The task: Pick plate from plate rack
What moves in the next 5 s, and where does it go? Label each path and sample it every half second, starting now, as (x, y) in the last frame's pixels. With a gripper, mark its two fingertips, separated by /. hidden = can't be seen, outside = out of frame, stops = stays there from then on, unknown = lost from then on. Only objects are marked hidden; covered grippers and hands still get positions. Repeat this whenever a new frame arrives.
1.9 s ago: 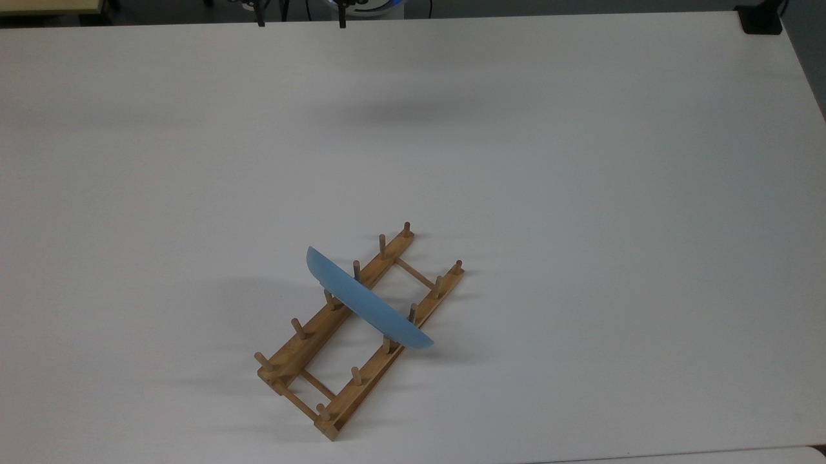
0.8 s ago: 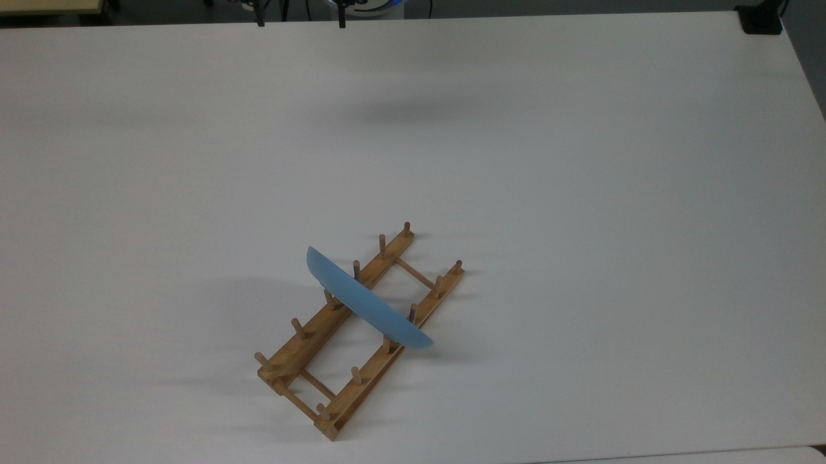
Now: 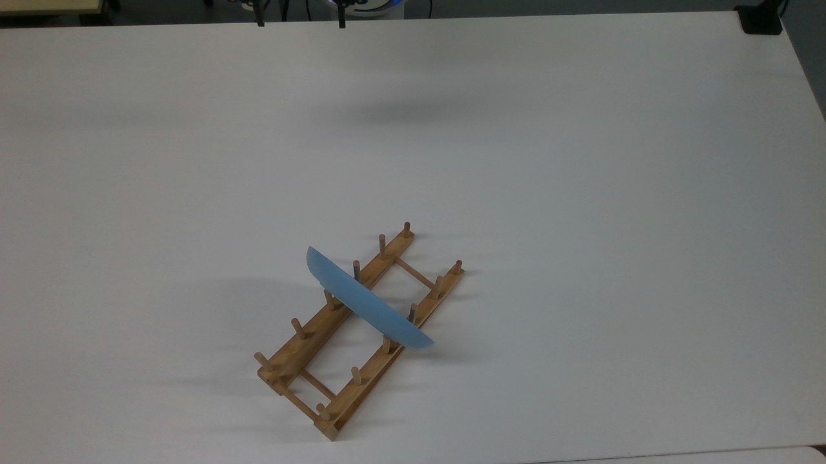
gripper: (266, 24)/(339, 26) (266, 24)/(339, 26) (266, 24)/(339, 26) (266, 24)/(339, 26) (265, 42)/(338, 43) (262, 107)/(337, 109) (263, 141)/(337, 142) (265, 166)/(336, 167) (269, 210)/(315, 214) (289, 240)/(332, 243) (292, 249)/(321, 251)

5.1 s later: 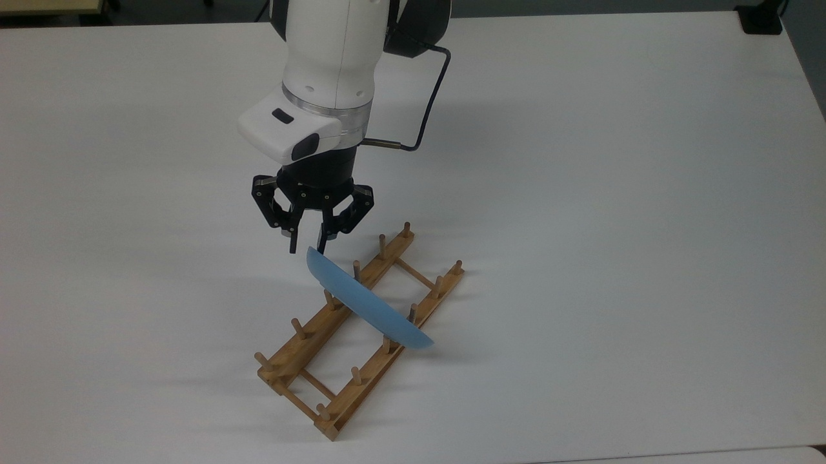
blue plate: (369, 299) (369, 298) (374, 286) (356, 276) (337, 258) (348, 226) (399, 169) (445, 130) (442, 115) (436, 120) (436, 126)
gripper: (293, 249)/(319, 252) (299, 253)/(313, 254) (302, 254)/(306, 254) (283, 248)/(286, 248) (251, 225)/(255, 225) (268, 190)/(272, 191) (327, 147)/(330, 147) (385, 132)/(387, 131) (386, 132)/(388, 131) (381, 127)/(383, 125) (370, 140)/(389, 129)

